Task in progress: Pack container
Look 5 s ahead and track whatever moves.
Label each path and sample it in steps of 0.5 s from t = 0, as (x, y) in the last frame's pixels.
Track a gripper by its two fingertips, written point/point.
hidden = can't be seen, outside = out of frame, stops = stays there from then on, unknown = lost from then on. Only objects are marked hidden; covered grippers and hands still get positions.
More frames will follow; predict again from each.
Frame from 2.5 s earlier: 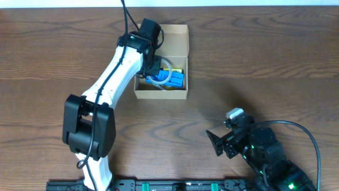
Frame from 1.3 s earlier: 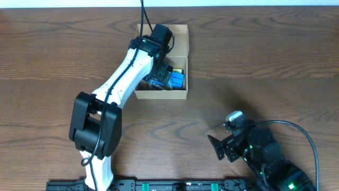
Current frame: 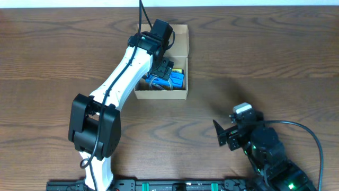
cardboard box with hinged lid: (162, 62) (162, 62) (162, 62) (162, 62) (161, 61) (161, 60) (161, 59) (161, 60) (160, 63) (159, 67) (159, 72)
robot's left gripper: (141, 65)/(164, 73) (133, 44)/(159, 50) (94, 25)/(98, 24) (102, 32)/(103, 31) (117, 45)/(117, 44) (134, 49)/(134, 49) (139, 49)/(139, 49) (139, 49)/(140, 49) (137, 39)/(137, 39) (137, 45)/(137, 44) (127, 46)/(127, 46)
robot's right gripper: (214, 120)/(241, 108) (214, 85)/(245, 75) (222, 26)/(222, 26) (213, 30)/(213, 30) (201, 42)/(201, 42) (189, 49)/(189, 49) (186, 40)/(186, 40) (183, 35)/(183, 35) (179, 35)/(179, 35) (177, 35)/(177, 35) (168, 52)/(168, 52)

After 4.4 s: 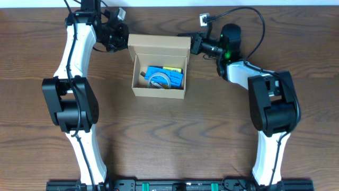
cardboard box with hinged lid: (159, 66) (159, 71) (158, 75) stops
robot's left gripper: (137, 43)/(137, 43) (130, 44)/(130, 44) (112, 55)/(112, 55) (104, 58)/(105, 58) (103, 58)/(104, 58) (89, 69)/(115, 60) (67, 77)/(98, 68) (76, 120)/(106, 113) (92, 121)/(118, 116) (99, 117)/(122, 113) (80, 114)/(107, 108)
robot's right gripper: (178, 35)/(178, 35) (171, 44)/(171, 44) (157, 73)/(157, 73) (161, 80)/(161, 80) (161, 81)/(161, 81) (151, 78)/(174, 66) (181, 91)/(206, 73) (209, 124)/(235, 104) (212, 129)/(238, 110) (214, 134)/(239, 116) (215, 137)/(239, 118)

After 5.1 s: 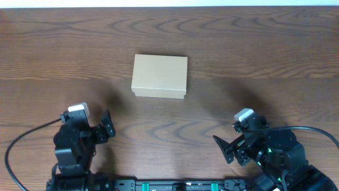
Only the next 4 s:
robot's left gripper: (80, 116)/(108, 111) (84, 124)/(111, 122) (87, 125)/(114, 125) stops
robot's right gripper: (215, 137)/(239, 118) (215, 137)/(239, 118) (215, 137)/(239, 118) (215, 137)/(239, 118) (225, 126)/(253, 113) (238, 125)/(267, 122) (237, 128)/(264, 127) stops

